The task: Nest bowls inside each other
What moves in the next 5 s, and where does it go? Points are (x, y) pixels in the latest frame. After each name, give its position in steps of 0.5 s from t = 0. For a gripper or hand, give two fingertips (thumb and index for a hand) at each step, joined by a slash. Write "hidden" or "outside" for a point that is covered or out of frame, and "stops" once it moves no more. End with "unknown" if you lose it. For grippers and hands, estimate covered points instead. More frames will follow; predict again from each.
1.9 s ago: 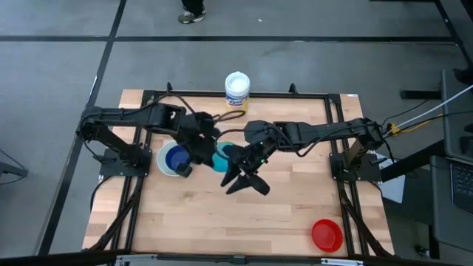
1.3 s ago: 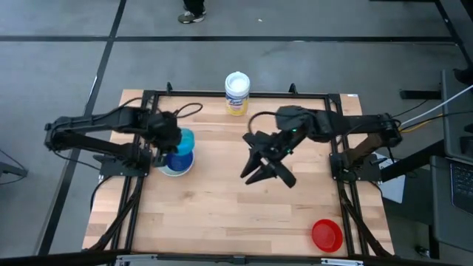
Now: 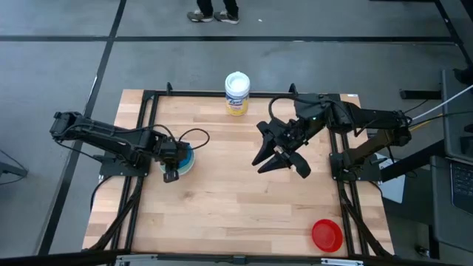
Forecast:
red bowl: (327, 235) (327, 235) (327, 235) (326, 234) (320, 232) (285, 214) (244, 193) (236, 206) (232, 216) (229, 214) (225, 213)
robot's left gripper: (179, 163)/(180, 168) (203, 146)/(201, 152) (200, 138)/(199, 143) (204, 134)/(203, 139) (204, 135)/(203, 139) (202, 135)/(201, 139) (182, 153)/(179, 156) (197, 176)/(192, 176) (211, 186)/(205, 185) (215, 190)/(208, 189) (214, 195)/(207, 195)
robot's right gripper: (258, 172)/(252, 165) (287, 177)/(286, 170) (308, 233)/(308, 228) (320, 249)/(324, 245) (314, 248)/(320, 244) (282, 228)/(282, 228) (251, 201)/(251, 201) (254, 208)/(254, 208) (248, 219)/(248, 219) (243, 219)/(243, 219) (239, 214)/(239, 214)

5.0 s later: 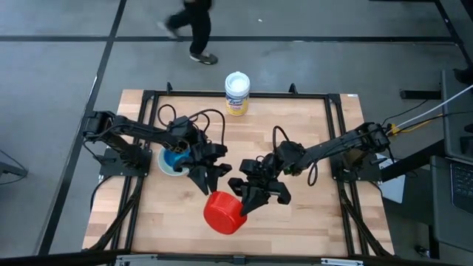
red bowl: (225, 213) (224, 211) (225, 201) (216, 187) (200, 159) (184, 130) (175, 146) (176, 146) (176, 150) stops
human hand: outside outside outside (344, 3)/(342, 14) outside outside (367, 3)/(371, 5) outside outside outside outside
robot's left gripper: (214, 195)/(207, 195) (206, 203)/(205, 203) (208, 192)/(207, 192) (191, 193)/(191, 193) (182, 195)/(182, 195) (181, 141)/(181, 141) (168, 157)/(168, 157) (179, 159)/(179, 159) (176, 165)/(176, 165) (177, 163)/(177, 163) (178, 159)/(179, 166)
robot's right gripper: (239, 214)/(239, 214) (238, 213)/(238, 213) (242, 209)/(233, 207) (241, 188)/(229, 186) (235, 169)/(226, 166) (239, 187)/(236, 183) (260, 198)/(260, 191) (263, 200)/(264, 192) (263, 200)/(264, 192) (264, 192)/(265, 184) (267, 188)/(268, 182)

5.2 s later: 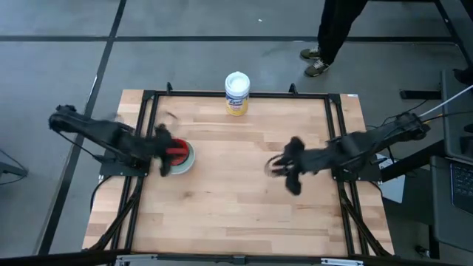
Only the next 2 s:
human hand: outside outside (357, 20)/(355, 28) (358, 10)/(355, 19) (341, 9)/(341, 19)
robot's left gripper: (186, 148)/(187, 155) (158, 107)/(159, 113) (181, 130)/(182, 135) (186, 137)/(186, 144) (186, 132)/(188, 138)
robot's right gripper: (271, 173)/(272, 167) (298, 134)/(297, 129) (295, 144)/(295, 139) (297, 149)/(296, 145) (295, 148)/(295, 145)

